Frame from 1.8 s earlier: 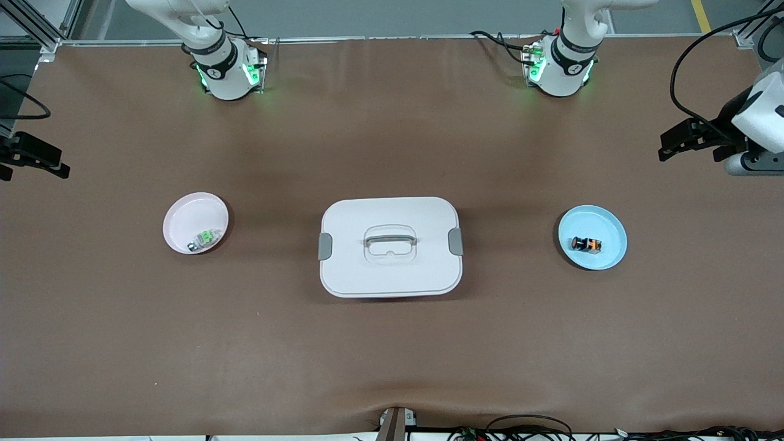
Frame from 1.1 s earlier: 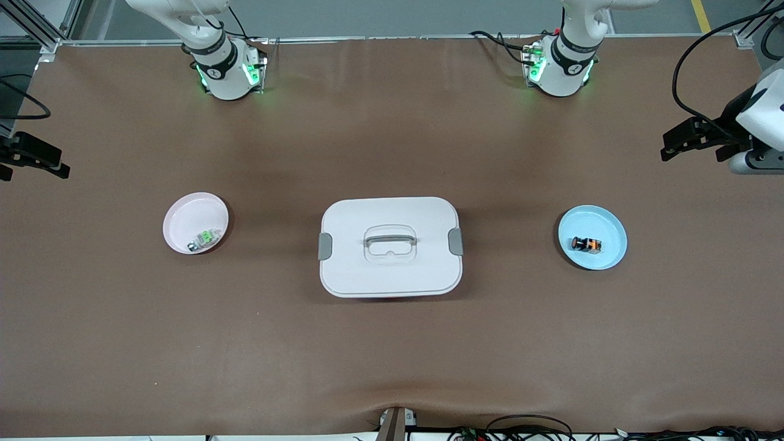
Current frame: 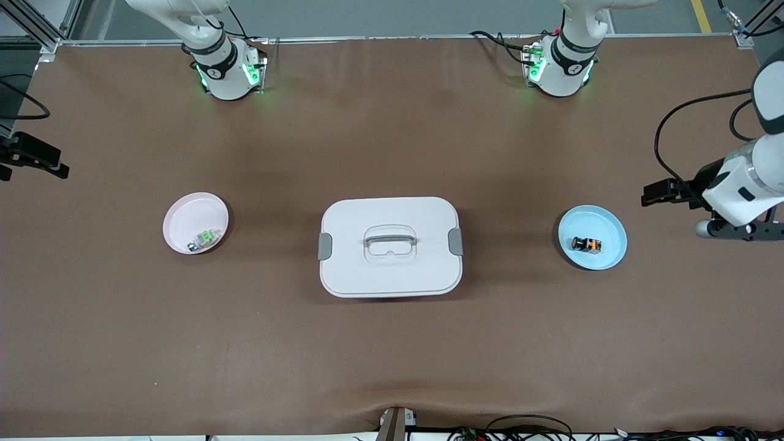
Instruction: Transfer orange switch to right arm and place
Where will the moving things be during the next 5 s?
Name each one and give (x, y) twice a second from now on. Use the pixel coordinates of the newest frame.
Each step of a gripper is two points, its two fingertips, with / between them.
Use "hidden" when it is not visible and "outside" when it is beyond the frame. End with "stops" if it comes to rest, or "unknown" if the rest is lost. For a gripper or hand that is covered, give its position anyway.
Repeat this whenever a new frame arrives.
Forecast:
robot's left gripper: (644, 203)/(688, 205) (619, 239)/(659, 242) (602, 251)/(638, 254) (593, 255)/(628, 258) (587, 254)/(622, 257) (582, 256)/(616, 259) (570, 252)/(603, 256) (575, 246)/(608, 252) (575, 240)/(607, 245) stops
robot's right gripper: (12, 176)/(65, 174) (11, 176)/(64, 174) (9, 175)/(62, 174) (22, 190)/(73, 189) (55, 221)/(101, 220) (49, 220)/(97, 219) (55, 221)/(102, 219) (57, 220)/(104, 219) (67, 218)/(111, 219) stops

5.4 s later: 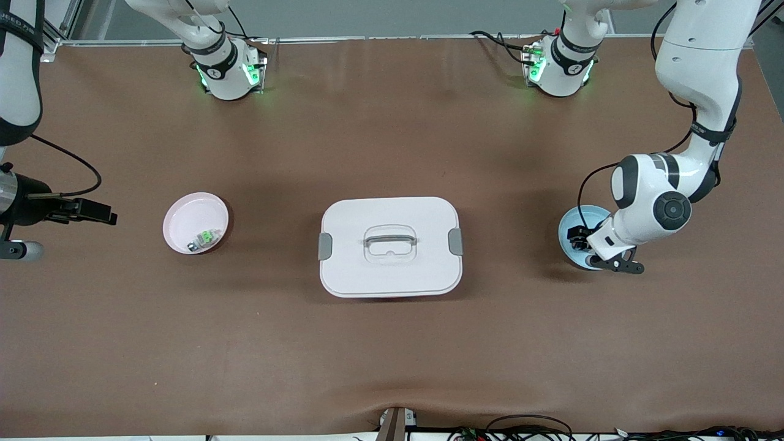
orange and black switch: (587, 245) (587, 245) (587, 245) (590, 242) (598, 236) (600, 214) (578, 202) (521, 190) (459, 178) (397, 166) (362, 164)
robot's left gripper: (572, 240)/(604, 245) (571, 240)/(603, 245) (574, 241)/(597, 245) (575, 242)/(598, 245) (585, 233)/(610, 236) (586, 210)/(613, 209) (561, 201)/(587, 193) (508, 180)/(530, 163) (438, 179)/(450, 153) (386, 187)/(389, 157) (353, 186)/(350, 155)
robot's right gripper: (70, 219)/(113, 220) (71, 219)/(114, 220) (68, 224)/(112, 225) (67, 227)/(111, 228) (67, 227)/(111, 228) (69, 225)/(113, 226) (69, 225)/(113, 226) (74, 227)/(118, 226) (117, 226)/(152, 225) (170, 226)/(197, 223) (239, 207)/(267, 198)

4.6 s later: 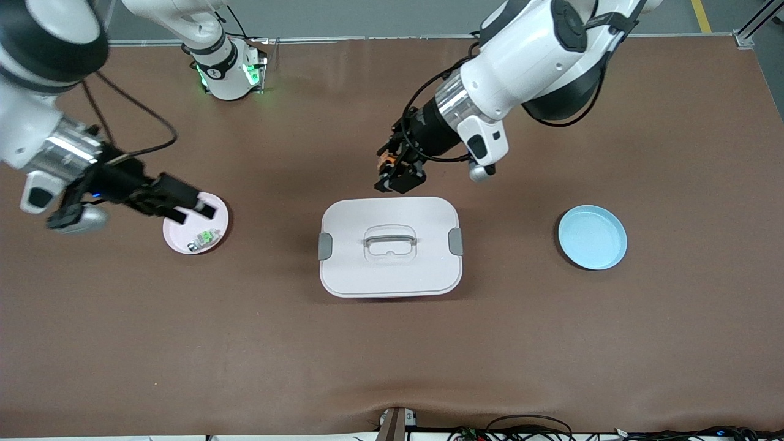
orange and black switch: (388, 164) (357, 164) (350, 176) (347, 177) (341, 173) (328, 164) (319, 160) (317, 159) (318, 160) (294, 170) (234, 191)
robot's left gripper: (379, 187)/(381, 158) (350, 187)/(346, 156) (343, 199)/(338, 168) (342, 202)/(336, 171) (338, 199)/(333, 168) (330, 192)/(326, 162) (324, 187)/(321, 157) (323, 187)/(321, 157) (323, 188)/(323, 156) (328, 190)/(326, 152) (354, 198)/(353, 159)
robot's right gripper: (186, 221)/(213, 216) (246, 205)/(274, 196) (284, 192)/(313, 180) (313, 177)/(344, 160) (318, 181)/(349, 165) (325, 186)/(356, 171) (323, 188)/(353, 173) (334, 186)/(348, 179) (334, 185)/(348, 178) (324, 188)/(339, 178) (232, 211)/(245, 195)

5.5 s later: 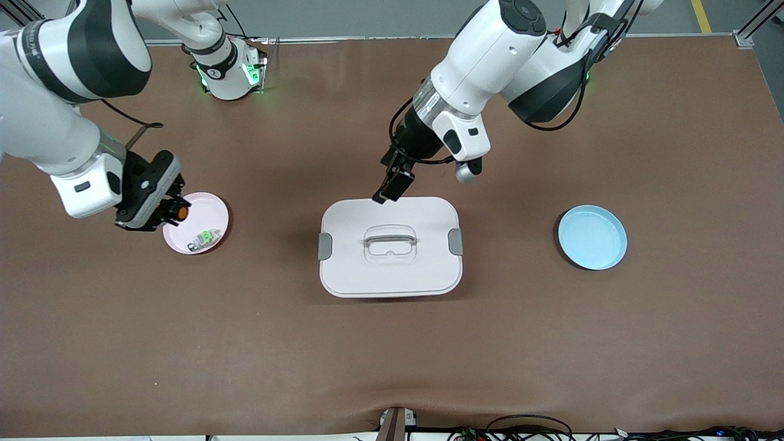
orange and black switch: (174, 212) (131, 211) (93, 209) (118, 214) (132, 212) (144, 209) (157, 207) (168, 207) (178, 210) (187, 214) (190, 214)
robot's left gripper: (378, 198)/(386, 164) (438, 164)/(470, 144) (499, 173)/(536, 159) (570, 184)/(610, 174) (608, 182)/(648, 176) (611, 170)/(652, 166) (616, 170)/(656, 165) (617, 170)/(657, 165) (618, 170)/(658, 164) (618, 166)/(658, 162) (616, 164)/(657, 160)
robot's right gripper: (172, 223)/(183, 206) (107, 221)/(119, 202) (93, 220)/(105, 202) (123, 227)/(131, 210) (132, 221)/(139, 205) (149, 218)/(154, 204) (166, 215)/(171, 202) (174, 216)/(179, 203) (184, 220)/(189, 207) (192, 222)/(196, 210) (194, 222)/(198, 211)

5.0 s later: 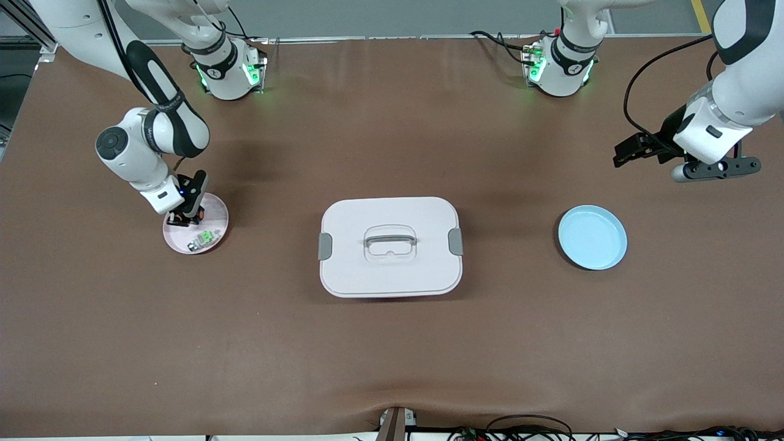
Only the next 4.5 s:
robot's left gripper: (616, 164)/(657, 160) (615, 164)/(655, 160) (616, 164)/(656, 160) (625, 164)/(666, 160) (636, 159)/(679, 155) (652, 141)/(700, 141) (658, 135)/(707, 134) (664, 132)/(714, 130) (664, 135)/(714, 134) (669, 136)/(721, 135)
robot's right gripper: (194, 222)/(198, 211) (196, 229)/(208, 202) (190, 224)/(205, 195) (149, 216)/(172, 188) (123, 201)/(158, 184) (104, 194)/(147, 185) (17, 175)/(71, 173) (23, 173)/(71, 170) (35, 168)/(82, 164) (37, 166)/(89, 160)

